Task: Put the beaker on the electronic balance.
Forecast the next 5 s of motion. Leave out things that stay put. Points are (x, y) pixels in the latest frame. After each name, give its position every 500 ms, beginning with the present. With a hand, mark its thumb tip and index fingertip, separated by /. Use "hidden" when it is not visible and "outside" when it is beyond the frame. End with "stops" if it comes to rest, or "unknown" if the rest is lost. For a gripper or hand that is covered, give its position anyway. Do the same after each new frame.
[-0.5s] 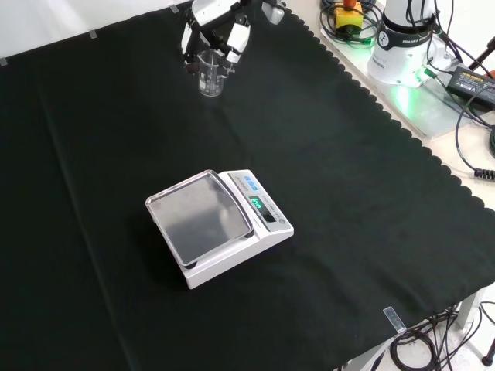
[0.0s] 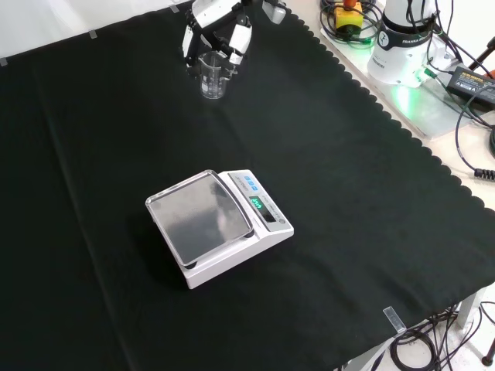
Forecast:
clear glass beaker: (213, 76) (207, 90) (201, 104) (199, 131) (198, 162) (196, 193) (198, 203) (201, 205) (205, 201) stops
white five-fingered robot hand: (226, 75)/(194, 71) (222, 89)/(188, 87) (217, 104)/(181, 103) (215, 131)/(179, 132) (213, 161)/(178, 164) (211, 191)/(177, 197) (214, 204)/(180, 209) (216, 210)/(183, 214) (215, 209)/(187, 210) (217, 209)/(188, 209) (219, 209)/(190, 207)

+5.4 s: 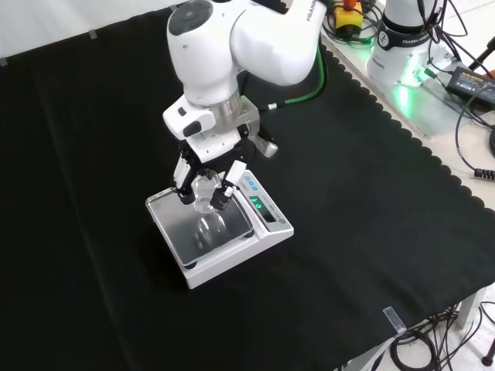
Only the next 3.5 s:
clear glass beaker: (206, 192) (206, 196) (202, 201) (199, 206) stops
white five-fingered robot hand: (218, 204)/(187, 199) (218, 209)/(187, 205) (213, 215)/(184, 210) (210, 221)/(180, 215) (212, 223)/(173, 218) (213, 224)/(161, 219) (216, 207)/(155, 199) (229, 172)/(164, 161)

